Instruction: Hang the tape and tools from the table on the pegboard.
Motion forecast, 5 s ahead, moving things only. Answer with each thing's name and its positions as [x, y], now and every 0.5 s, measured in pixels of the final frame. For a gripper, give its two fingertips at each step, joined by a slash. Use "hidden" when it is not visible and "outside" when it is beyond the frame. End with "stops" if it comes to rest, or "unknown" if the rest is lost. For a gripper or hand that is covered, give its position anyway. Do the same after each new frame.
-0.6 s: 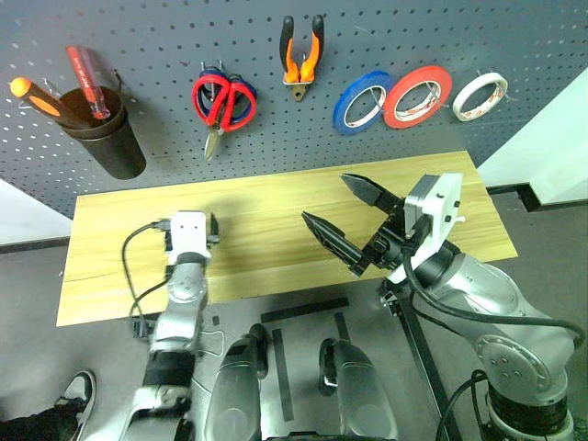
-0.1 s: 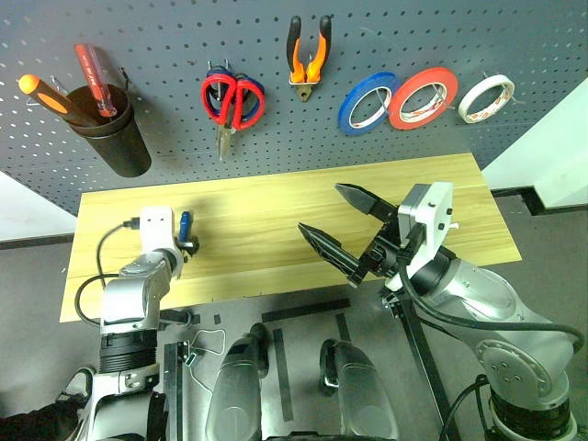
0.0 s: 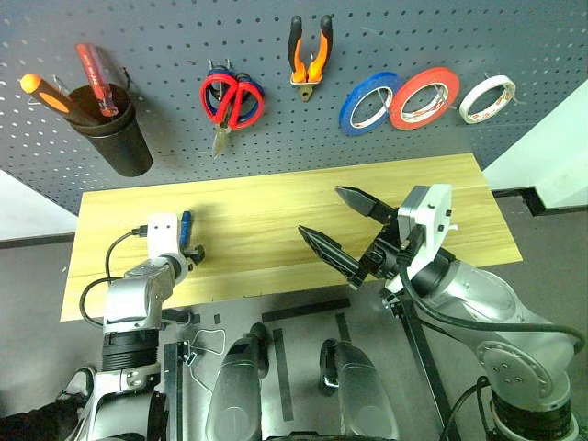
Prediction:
blue screwdriver: [185, 235] [185, 234] [186, 234] [187, 233] [193, 233] [218, 240] [234, 190] [211, 137] [172, 109] [132, 81] [119, 69]
left gripper: [156, 246]/[199, 248] [159, 242]/[201, 243] [162, 239]/[202, 239] [163, 239]/[203, 239] [180, 239]/[202, 239] [210, 243]/[221, 246] [225, 191]/[238, 196] [203, 138]/[217, 143] [162, 111]/[179, 115] [122, 85]/[140, 86] [110, 75]/[129, 77]
right gripper: [335, 187]/[298, 227] [335, 192]/[298, 232] [334, 197]/[299, 236] [334, 199]/[300, 238] [334, 199]/[300, 238] [336, 191]/[302, 229] [340, 173]/[308, 215] [345, 170]/[316, 217] [349, 180]/[325, 230] [354, 190]/[334, 243] [370, 195]/[349, 247]

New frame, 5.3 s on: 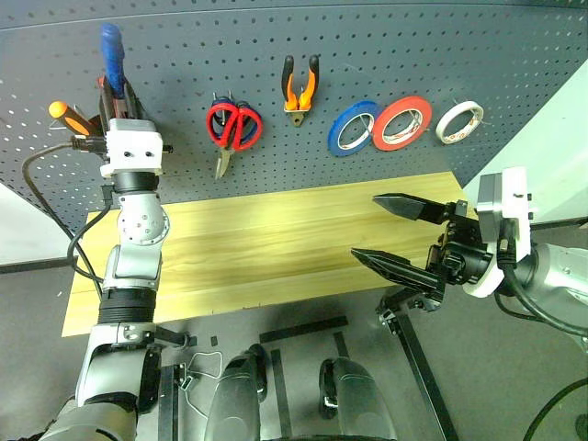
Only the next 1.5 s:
blue screwdriver: [115, 71] [134, 119] [134, 121] [156, 150]
left gripper: [105, 76]/[124, 78] [43, 74]/[119, 72] [36, 55]/[118, 53] [241, 101]/[299, 138]
right gripper: [372, 198]/[351, 250] [375, 200]/[354, 252] [373, 201]/[352, 253] [367, 186]/[343, 233]

